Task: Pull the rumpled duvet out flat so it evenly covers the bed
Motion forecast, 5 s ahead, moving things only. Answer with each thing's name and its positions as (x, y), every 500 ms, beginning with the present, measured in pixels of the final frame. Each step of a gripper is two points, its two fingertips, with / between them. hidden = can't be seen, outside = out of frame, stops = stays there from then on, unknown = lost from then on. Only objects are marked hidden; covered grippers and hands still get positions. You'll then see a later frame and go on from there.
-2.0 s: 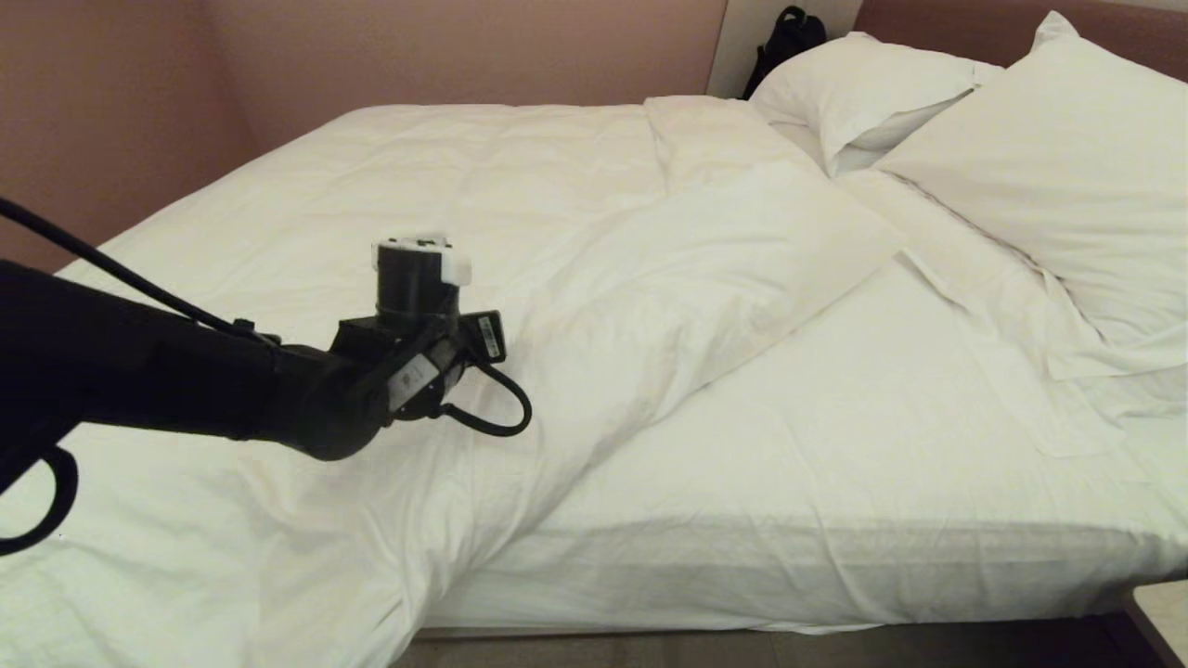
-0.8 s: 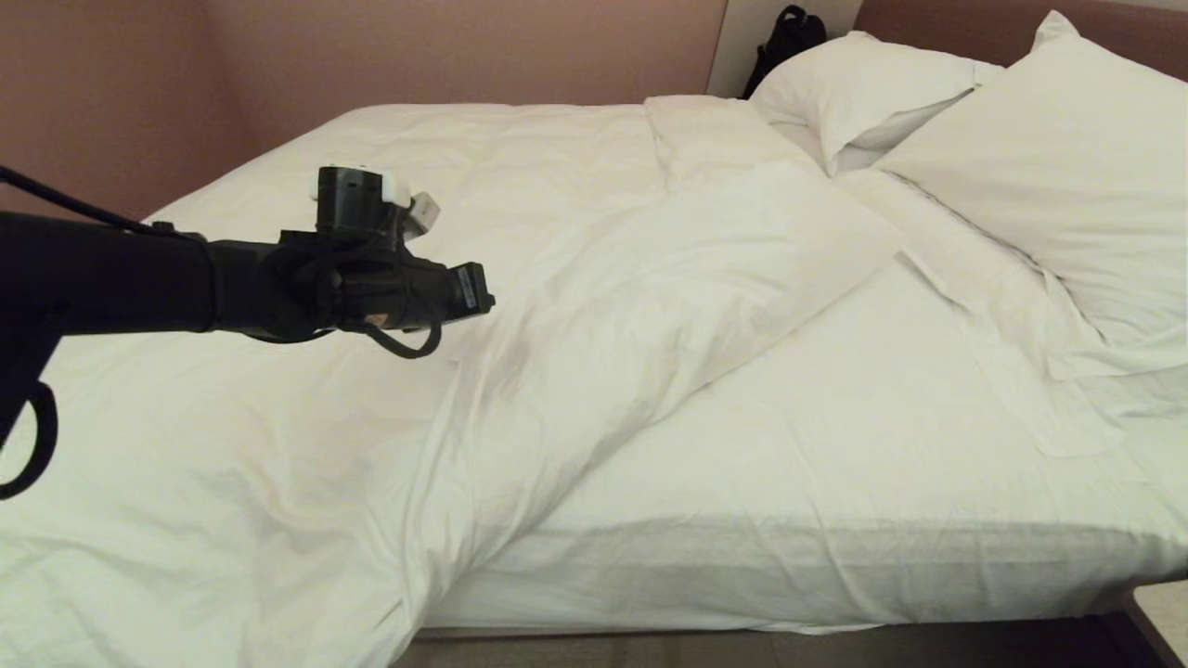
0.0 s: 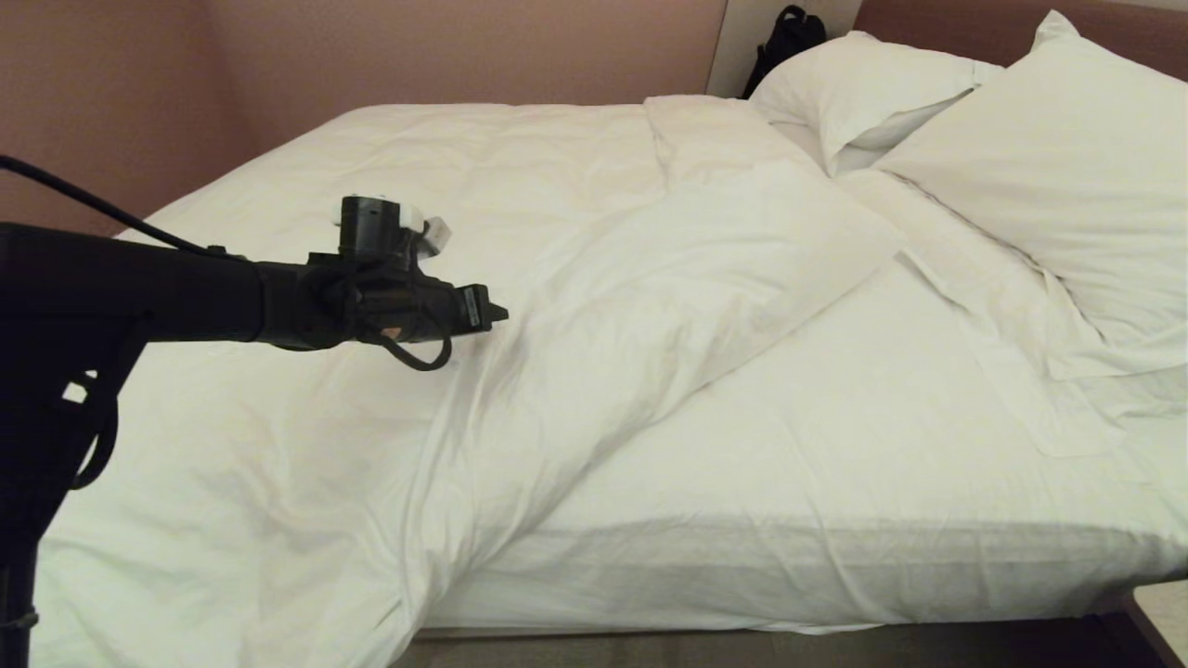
white duvet: (386, 334) (386, 334) (386, 334) (386, 334) (386, 334) (386, 334) (393, 341) (408, 353) (416, 361) (419, 365) (423, 369)
robot's left gripper: (475, 321)/(504, 316) (458, 332)/(508, 323) (462, 351)/(519, 340) (494, 354)/(551, 332) (499, 354)/(546, 335) (520, 351)/(524, 350) (548, 371)/(552, 370) (589, 466)/(594, 466) (606, 547)/(611, 548) (623, 589)/(628, 590) (628, 600)/(635, 603)

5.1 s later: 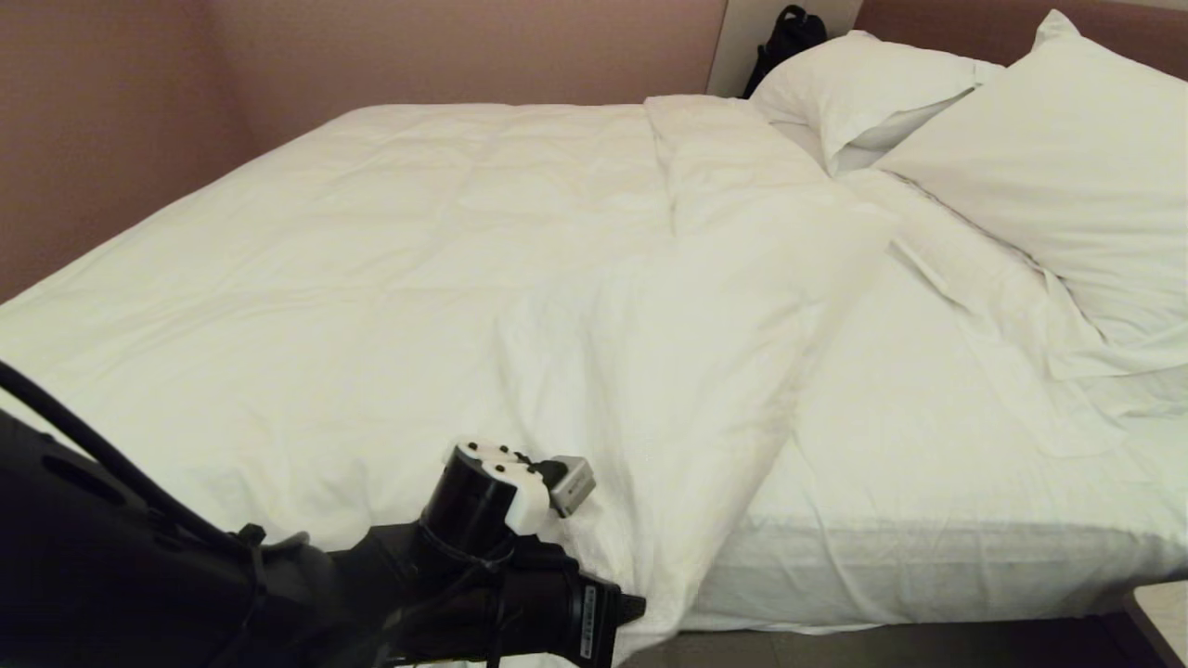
robot's left gripper: (625, 601)/(639, 606) (594, 602)/(656, 631) (497, 528)/(585, 554) (369, 365)/(474, 353) (359, 344)/(414, 336) (419, 361)/(421, 361) (433, 374)/(435, 374) (450, 343)/(452, 343) (490, 318)/(492, 317) (496, 314)/(498, 313) (487, 318)/(495, 314)

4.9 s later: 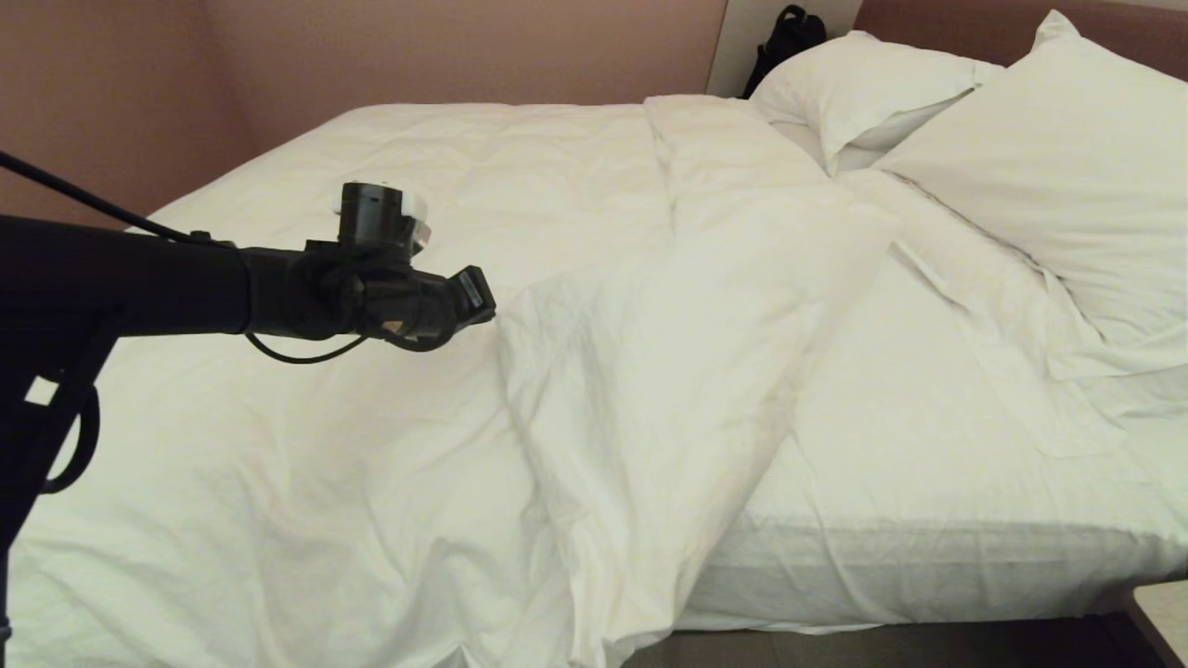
white duvet: (423, 371) (423, 371) (423, 371) (423, 371) (424, 371) (425, 371) (426, 371) (438, 374) (453, 378) (472, 383) (497, 389)
robot's left gripper: (491, 316)/(493, 315) (478, 338)/(512, 317) (498, 350)/(545, 318) (537, 379)/(591, 345) (557, 388)/(613, 352) (572, 386)/(608, 363) (598, 375)/(601, 374) (614, 371)/(617, 370) (670, 386)/(674, 385) (745, 485)/(749, 485) (790, 543)/(795, 543)

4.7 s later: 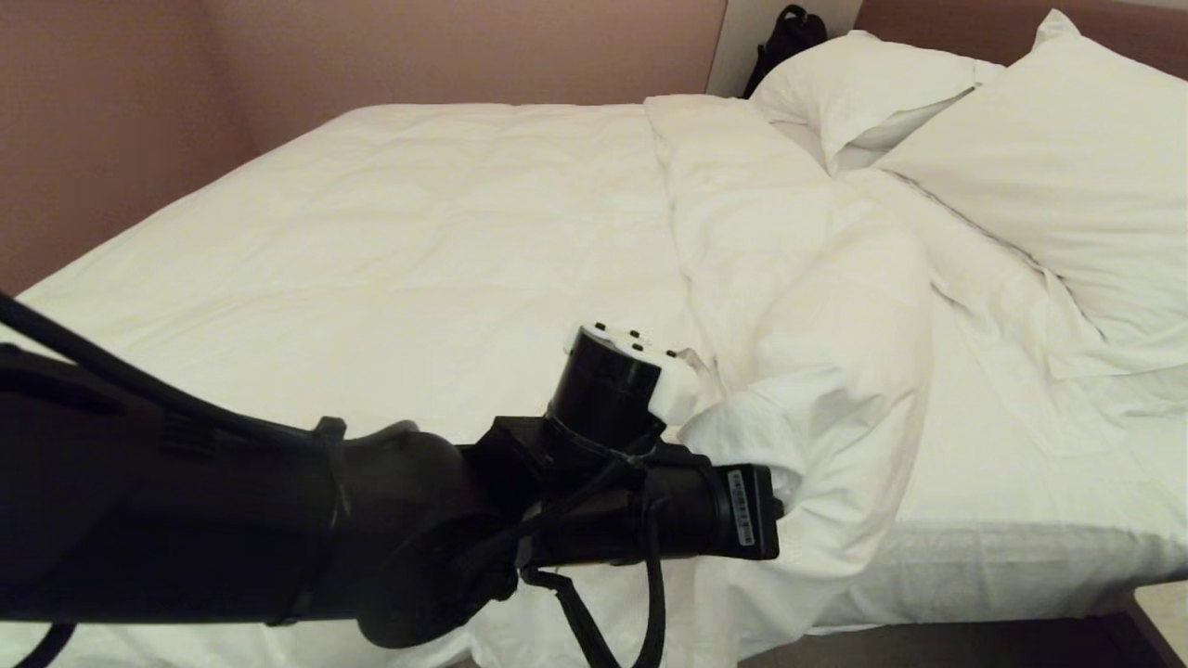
white duvet: (483, 386) (510, 392) (537, 399) stops
robot's left gripper: (772, 517)/(777, 517) (804, 562)/(810, 563) (803, 580)/(891, 599) (782, 542)/(920, 570) (622, 424)/(759, 436) (335, 375)/(394, 373) outside outside stops

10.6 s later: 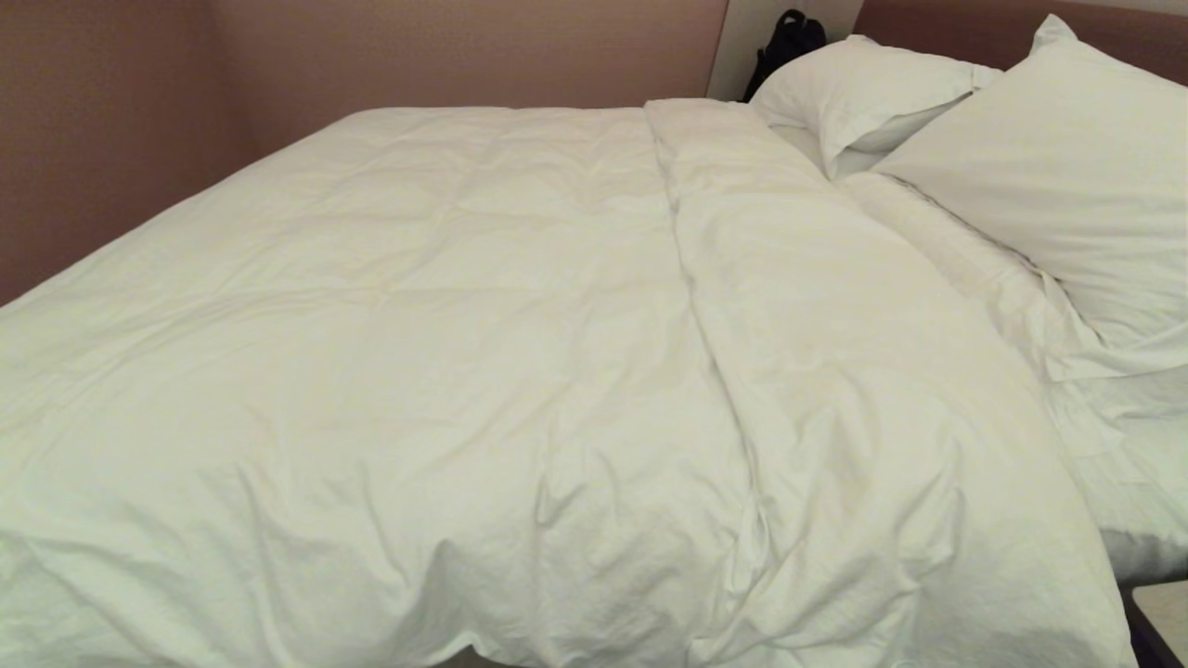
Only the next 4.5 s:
robot's right gripper: outside outside outside (1067, 608)/(1068, 608) (1074, 592)/(1075, 592) (1145, 576)/(1146, 576) outside (1186, 547)/(1186, 547) (1107, 608)/(1167, 605) (1108, 609)/outside

